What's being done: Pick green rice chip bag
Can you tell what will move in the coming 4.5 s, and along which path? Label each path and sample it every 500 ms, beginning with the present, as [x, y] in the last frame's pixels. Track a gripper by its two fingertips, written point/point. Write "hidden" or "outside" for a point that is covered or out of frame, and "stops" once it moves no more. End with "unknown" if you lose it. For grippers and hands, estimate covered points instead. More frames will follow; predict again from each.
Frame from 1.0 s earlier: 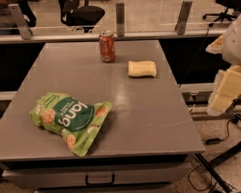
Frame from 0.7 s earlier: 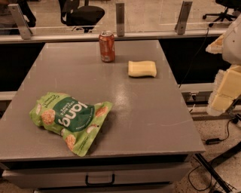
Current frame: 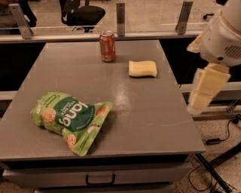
green rice chip bag: [72, 119] [72, 119] [72, 119] [72, 119] [72, 119] [71, 119] [70, 118] [69, 117] [69, 106] [62, 86]
robot gripper: [194, 112]/[188, 49] [163, 116]/[159, 56] [126, 127]/[126, 67] [105, 130]/[107, 73] [83, 134]/[89, 80] [69, 134]/[76, 87] [68, 130]/[73, 97] [67, 125]/[71, 107] [68, 112]/[72, 100] [63, 93]/[67, 82]

